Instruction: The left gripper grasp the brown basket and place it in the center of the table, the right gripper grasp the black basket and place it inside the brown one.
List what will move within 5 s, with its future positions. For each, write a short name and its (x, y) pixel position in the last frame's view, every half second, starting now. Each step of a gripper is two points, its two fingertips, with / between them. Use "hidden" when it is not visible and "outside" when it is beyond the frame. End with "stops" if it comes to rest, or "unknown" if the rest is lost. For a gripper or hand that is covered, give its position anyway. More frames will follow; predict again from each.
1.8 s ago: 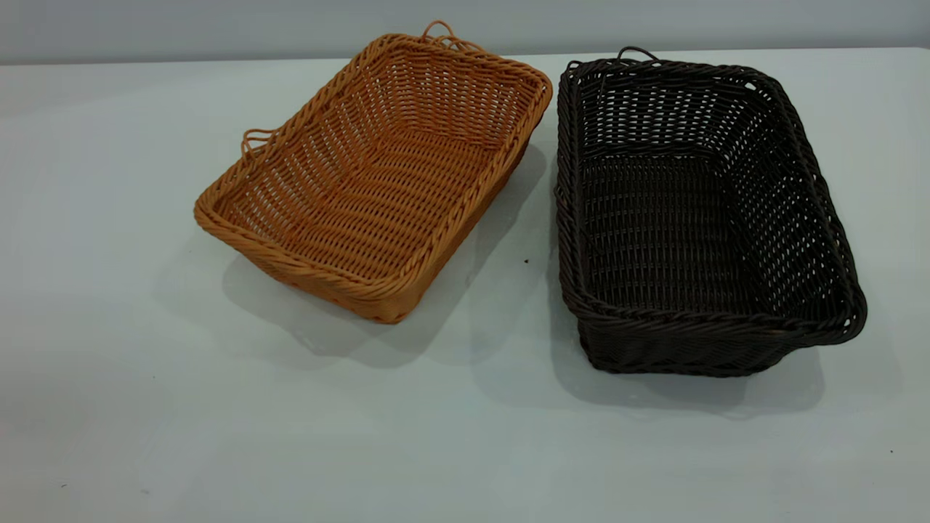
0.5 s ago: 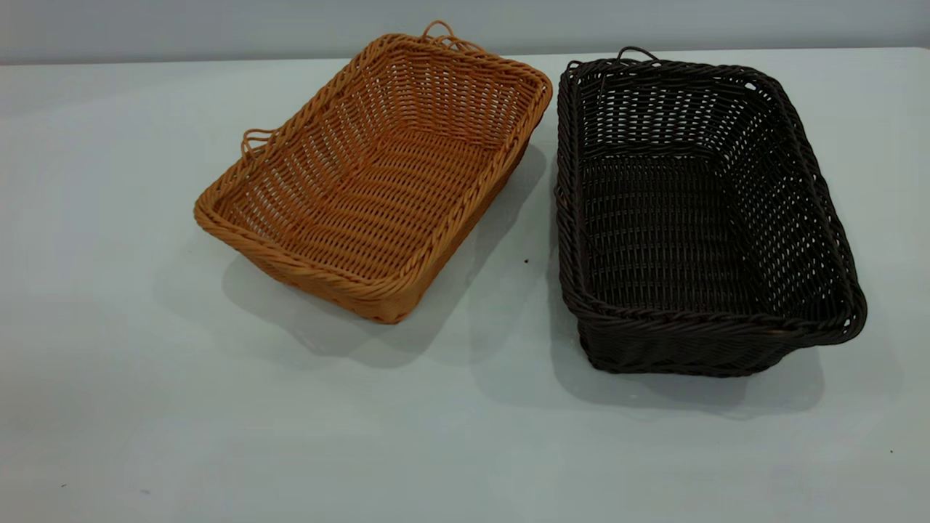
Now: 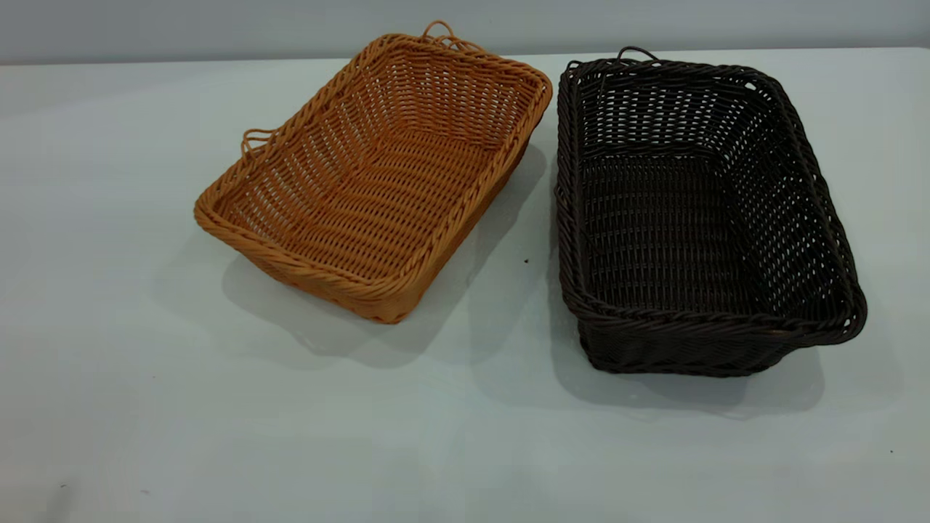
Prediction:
brown wicker basket: (378, 177) (378, 177) (378, 177) (378, 177) (382, 164) (367, 108) (354, 73) (351, 91) (352, 157) (398, 192) (443, 227)
black wicker basket: (697, 216) (697, 216) (697, 216) (697, 216) (697, 216) (697, 216) (681, 209) (693, 159) (825, 22) (761, 41) (697, 60)
robot's left gripper: outside outside outside (298, 83)/(345, 97) (331, 150)/(345, 155) (307, 14)/(314, 16) outside (302, 3)/(309, 5) (368, 93)/(371, 98) (507, 167)/(508, 186) (476, 72)/(500, 107)
robot's right gripper: outside outside outside outside (837, 182)/(918, 246) (655, 271)/(716, 341) (664, 324)/(714, 389) (720, 311)/(727, 321) outside outside outside

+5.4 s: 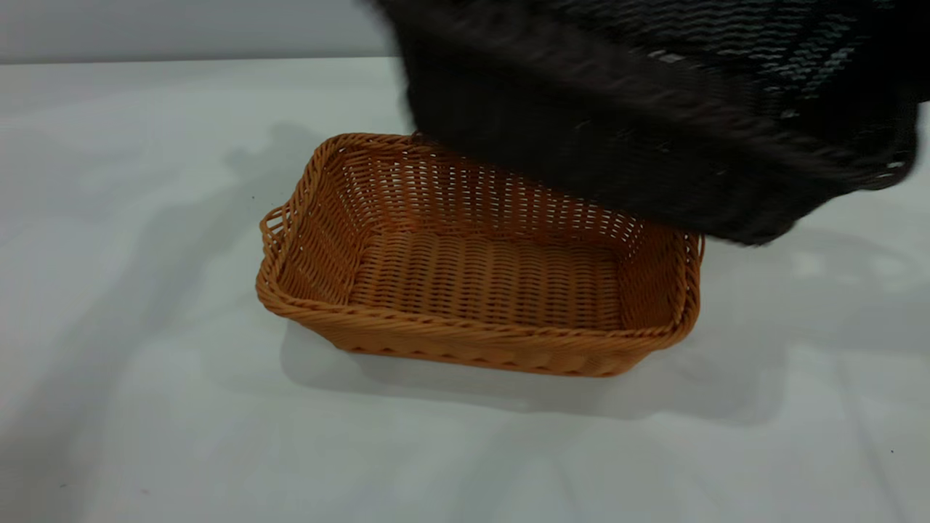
black wicker basket: (647, 76) (507, 140) (476, 183) (479, 203) stops
robot's right gripper: (840, 113)/(847, 120) (690, 161)/(699, 166) (656, 208)/(665, 212) (639, 199)/(663, 208) (676, 100)/(745, 120) outside outside stops

